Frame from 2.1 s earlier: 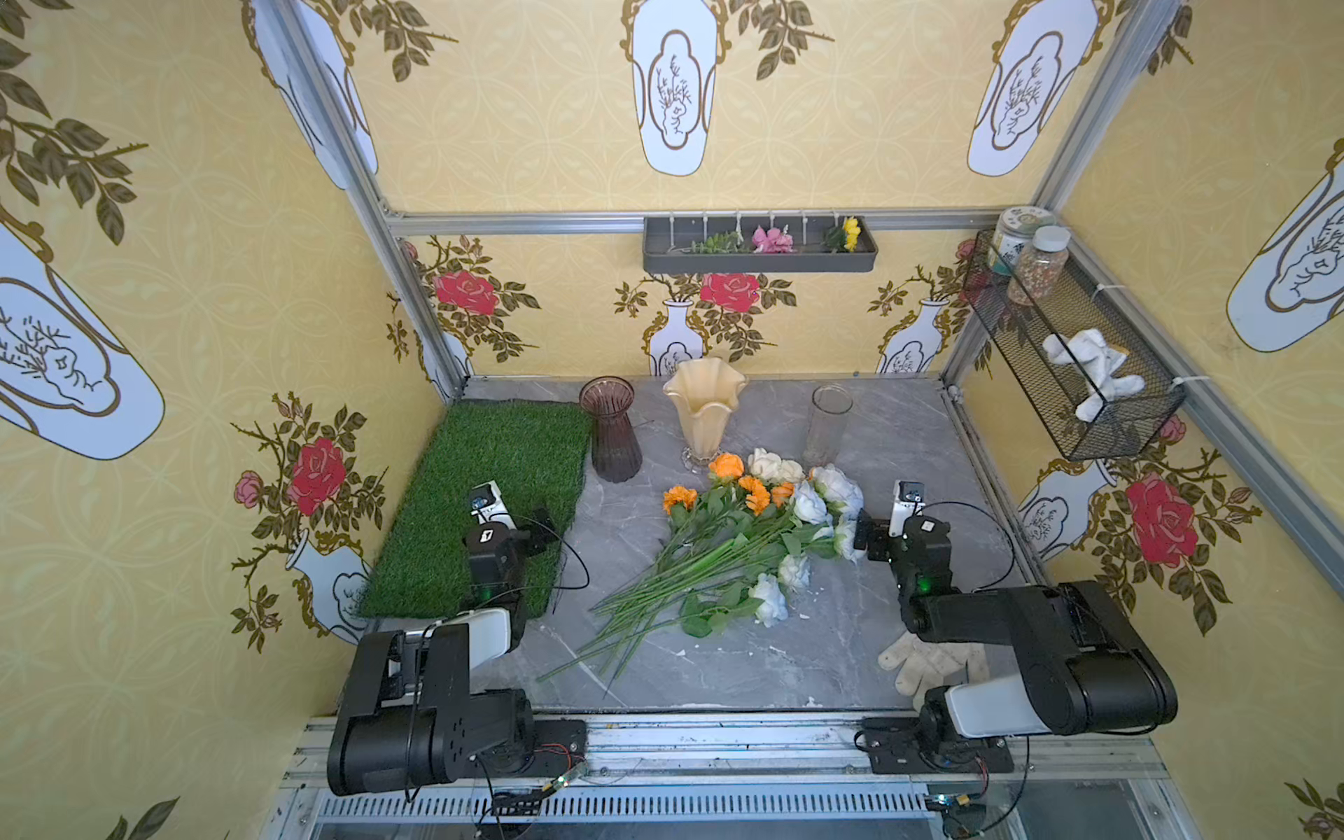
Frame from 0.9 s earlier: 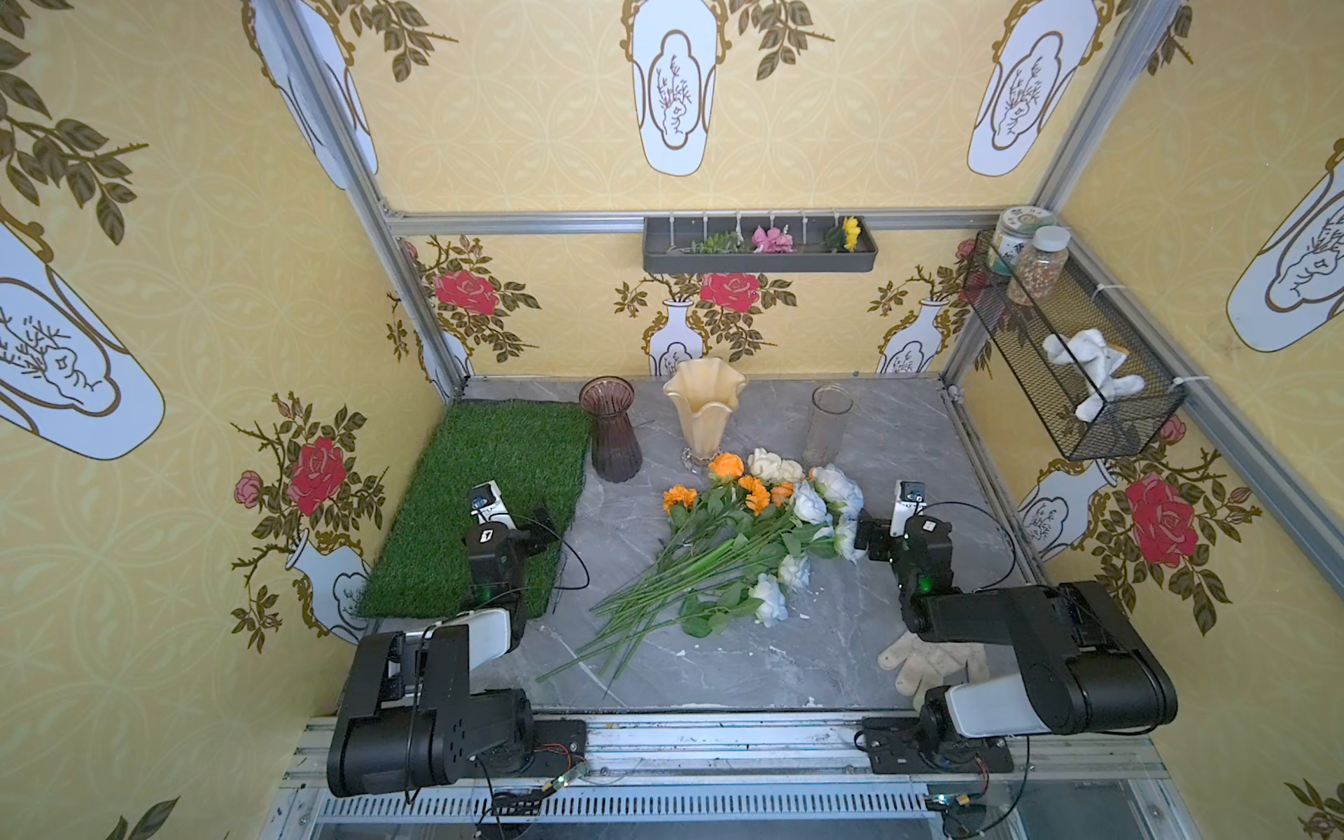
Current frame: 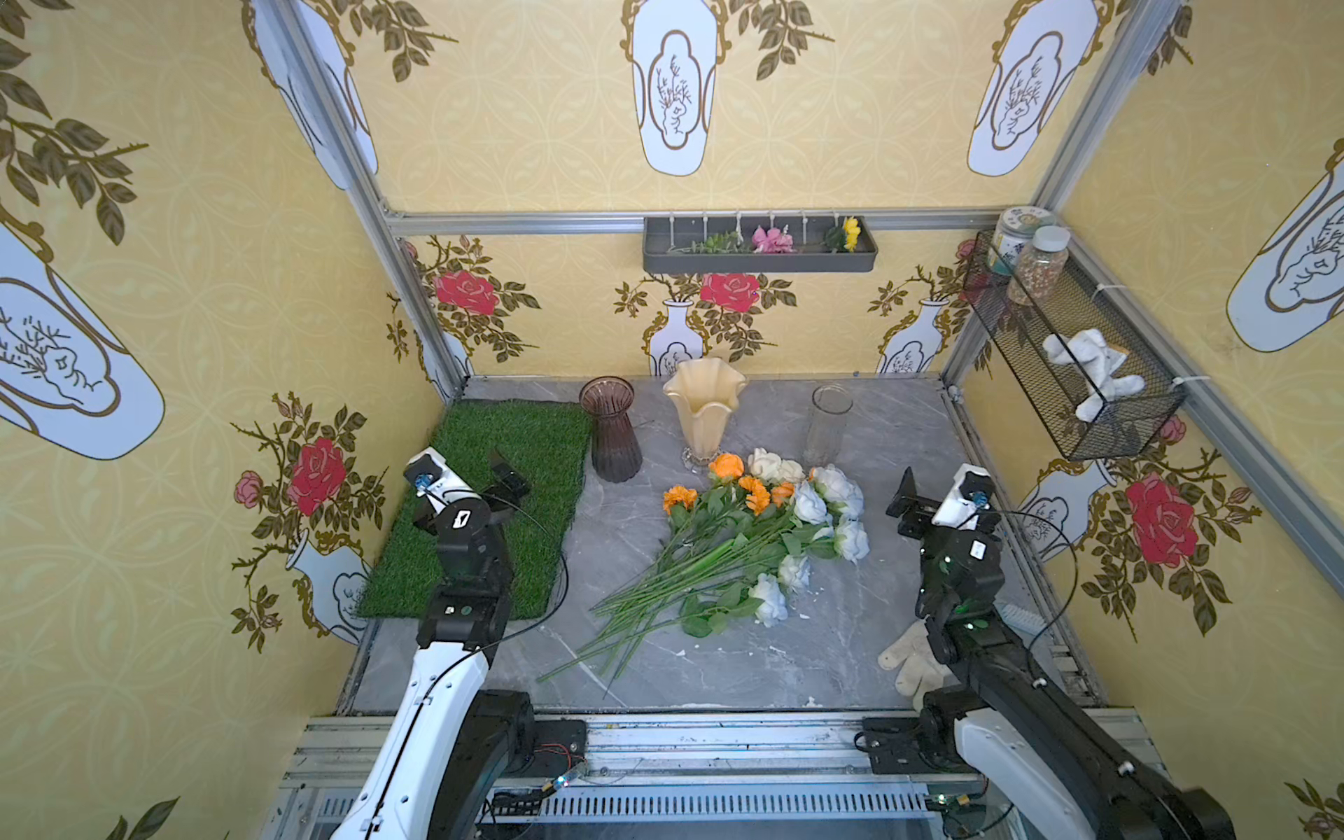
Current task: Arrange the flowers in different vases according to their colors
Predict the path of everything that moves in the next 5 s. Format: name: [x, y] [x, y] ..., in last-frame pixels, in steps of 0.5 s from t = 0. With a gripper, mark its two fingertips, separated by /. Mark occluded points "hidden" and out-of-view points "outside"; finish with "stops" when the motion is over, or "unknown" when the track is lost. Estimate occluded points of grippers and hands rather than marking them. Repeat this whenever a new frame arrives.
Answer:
robot's left gripper: [438, 483]/[493, 449] [448, 523]/[494, 476] [547, 539]/[595, 505] [639, 512]/[672, 498] [662, 524]/[684, 517] [668, 539]/[679, 536] [672, 536]/[681, 533] [680, 535]/[692, 533] stops
robot's right gripper: [907, 469]/[967, 485] [908, 464]/[962, 492] [770, 559]/[812, 565] [795, 552]/[829, 563] [811, 544]/[836, 563] stops

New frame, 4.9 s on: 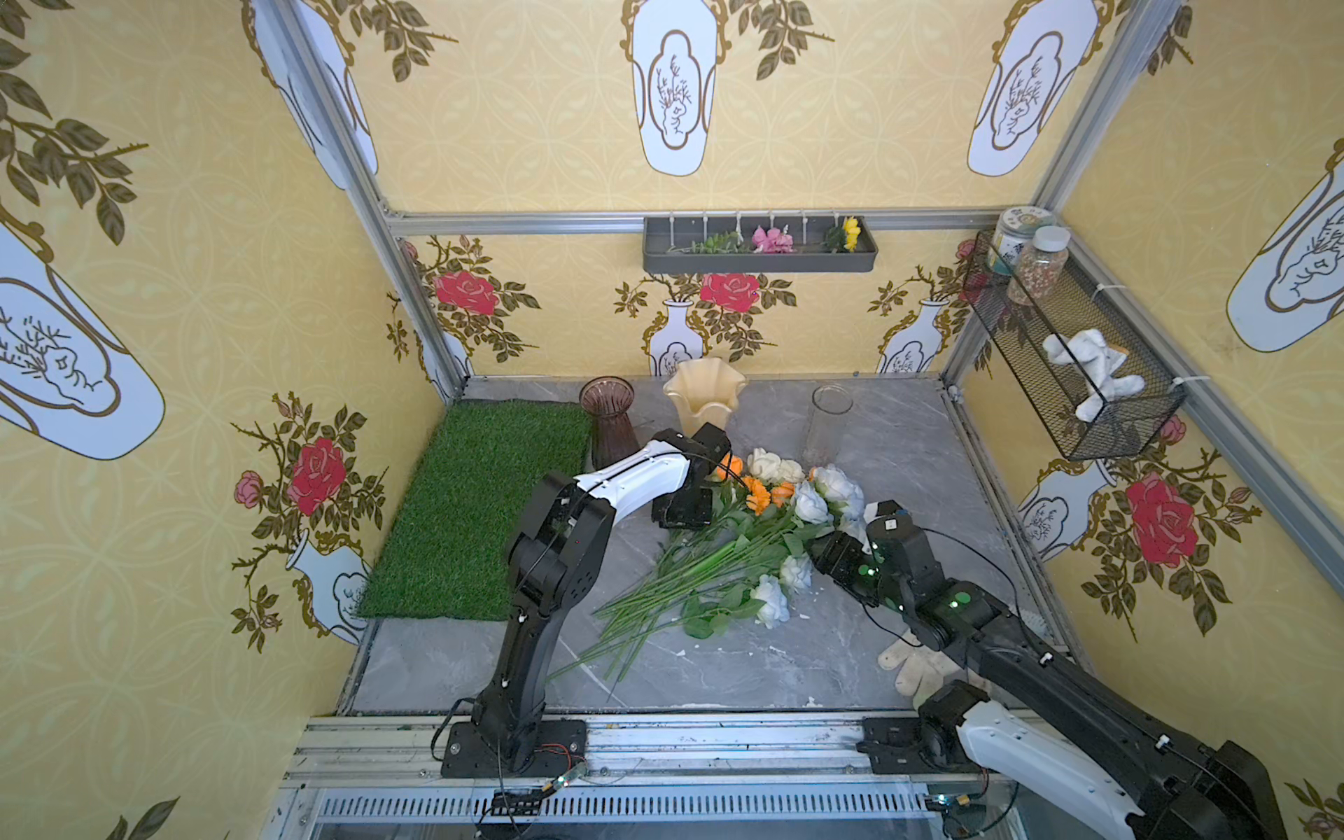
orange rose: [699, 521] [699, 521] [701, 516] [718, 464] [706, 376] [608, 311] [506, 257] [516, 288] [556, 342] [574, 359] [578, 351]
robot's left gripper: [675, 528]/[691, 529] [681, 531]/[688, 532] [685, 515]/[688, 516] [710, 464]/[713, 465] [710, 393]/[713, 393] [608, 354]/[611, 354] [520, 303]/[523, 301] [538, 283]/[541, 281] [564, 332]/[571, 329] [570, 353]/[598, 336] [582, 461]/[625, 437]
robot's right gripper: [807, 543]/[831, 563] [807, 543]/[831, 563] [807, 543]/[832, 563] [808, 542]/[833, 563] [811, 541]/[845, 570] [796, 531]/[830, 553] [759, 533]/[802, 540] [766, 529]/[809, 537] [770, 526]/[813, 535] [771, 519]/[813, 533] [726, 510]/[764, 526]

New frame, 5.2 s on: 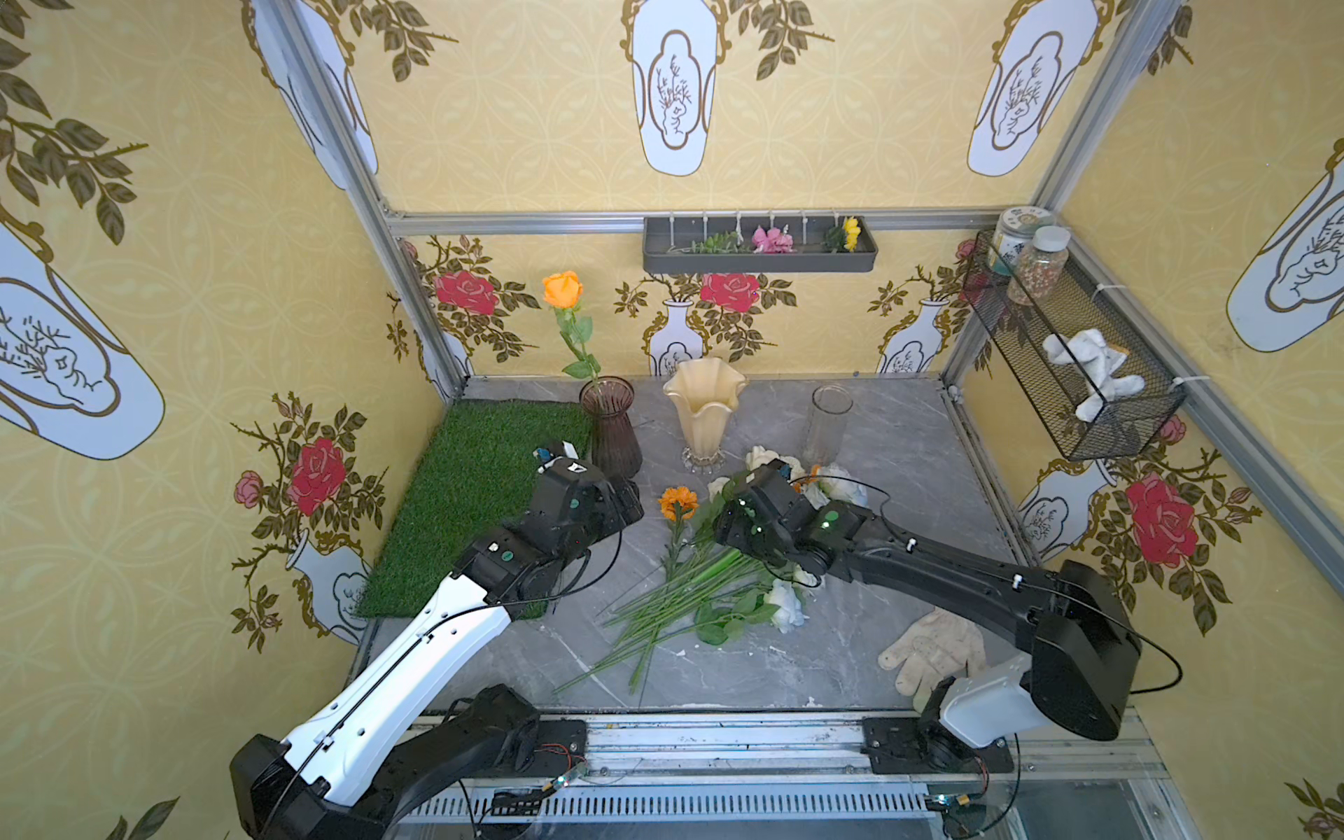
orange marigold: [729, 525] [729, 525] [729, 525] [729, 525] [728, 524] [726, 520] [724, 515] [718, 502] [720, 471] [723, 405] [636, 340]
robot's left gripper: [589, 510]/[635, 487] [580, 548]/[632, 526] [585, 560]/[637, 542] [579, 560]/[633, 547] [583, 563]/[636, 551] [581, 564]/[635, 552] [576, 559]/[630, 547] [573, 558]/[627, 545] [569, 556]/[622, 543] [554, 556]/[606, 544] [538, 564]/[592, 550]
robot's right gripper: [715, 522]/[750, 537] [706, 522]/[734, 533] [699, 525]/[722, 535] [704, 523]/[722, 532] [703, 518]/[723, 528] [703, 513]/[723, 523] [701, 523]/[719, 531] [708, 522]/[712, 524] [723, 496]/[726, 497] [734, 415]/[738, 416] [633, 339]/[637, 338]

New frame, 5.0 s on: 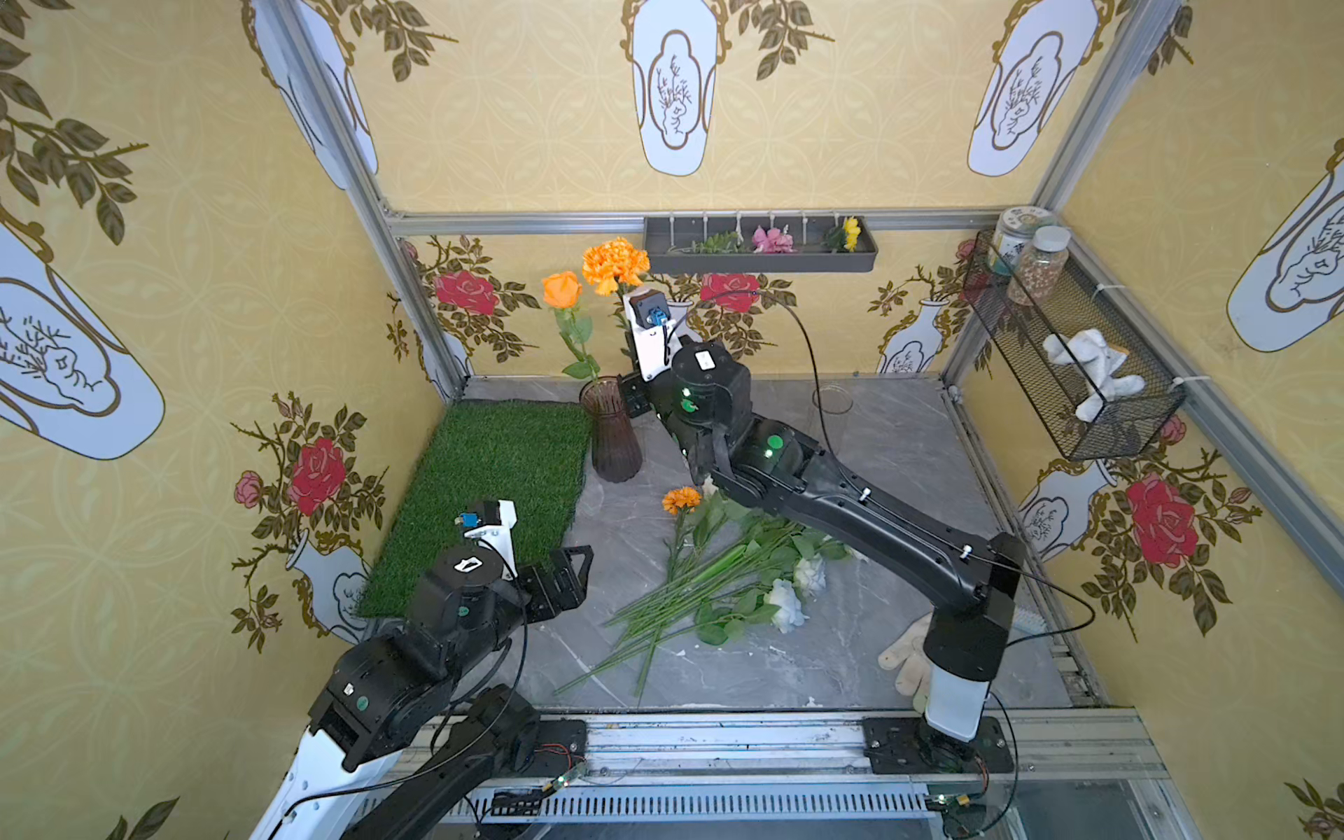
orange marigold: [630, 336] [608, 287] [606, 336] [626, 369] [633, 372] stops
orange marigold: [676, 535] [676, 535] [676, 535] [676, 535] [676, 535] [676, 535] [676, 535] [673, 534] [670, 531] [651, 485] [625, 430]
robot's right gripper: [629, 333]/[633, 331] [598, 278]/[602, 277] [597, 331]/[600, 330] [579, 362]/[632, 341] [681, 394]/[741, 394] [713, 500]/[761, 509] [679, 529]/[702, 534] [669, 538]/[685, 543] [673, 522]/[675, 522] [662, 459]/[664, 460] [625, 415]/[628, 414]

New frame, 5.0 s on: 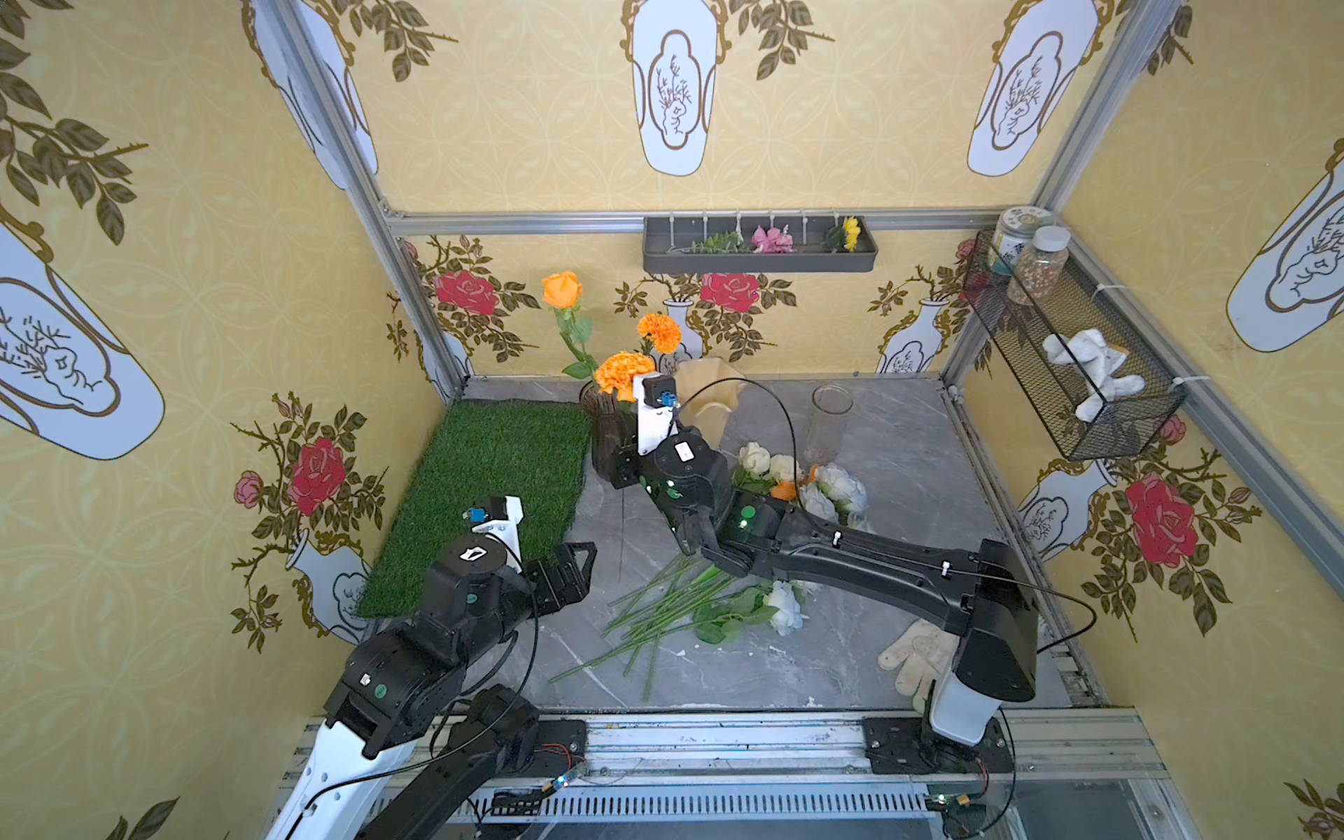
orange marigold: [624, 426] [608, 347] [614, 300] [601, 325] [578, 380] [581, 392] [584, 403] stops
robot's left gripper: [545, 562]/[595, 547] [544, 562]/[594, 547] [546, 561]/[597, 546] [551, 561]/[602, 546] [549, 561]/[600, 544] [547, 560]/[597, 543] [554, 560]/[604, 544] [611, 578]/[659, 568] [666, 558]/[701, 553] [699, 551]/[728, 552] [732, 569]/[748, 570]
robot's right gripper: [617, 412]/[620, 411] [587, 322]/[590, 320] [591, 265]/[595, 264] [593, 291]/[596, 290] [552, 358]/[603, 331] [564, 374]/[622, 345] [708, 390]/[771, 392] [790, 539]/[840, 558] [784, 545]/[830, 563] [818, 542]/[854, 569] [841, 539]/[867, 574]

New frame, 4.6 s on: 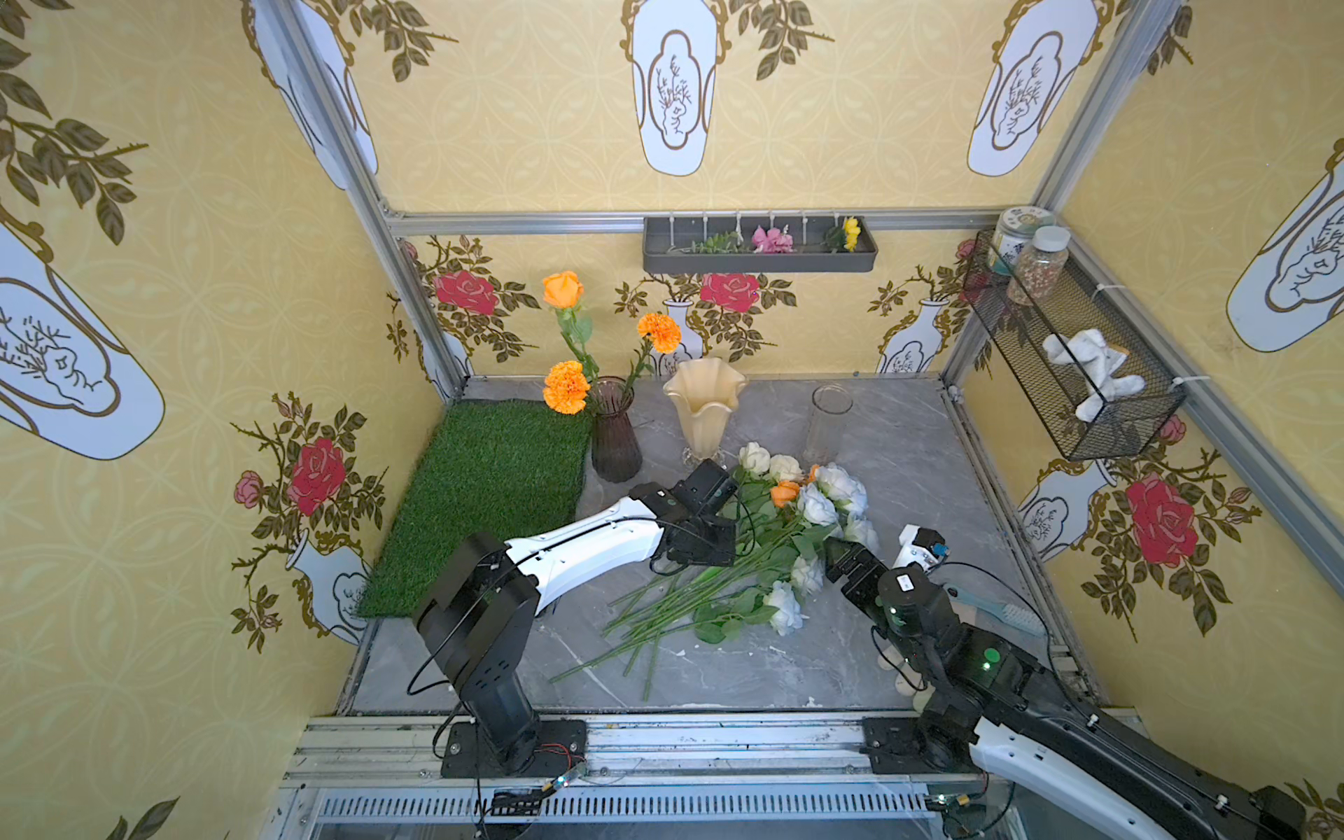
pale blue flower: [773, 533] [773, 533] [773, 533] [773, 533] [773, 533] [773, 533] [773, 533] [773, 533] [769, 532] [762, 524] [772, 504]
robot's left gripper: [708, 553]/[735, 554] [735, 570]/[749, 571] [746, 575]/[760, 577] [738, 573]/[750, 575] [730, 575]/[742, 579] [730, 571]/[742, 576] [726, 575]/[740, 582] [733, 573]/[742, 578] [733, 573]/[739, 576] [738, 565]/[741, 566] [749, 543]/[751, 544]
robot's right gripper: [826, 541]/[859, 571] [846, 542]/[871, 579] stops

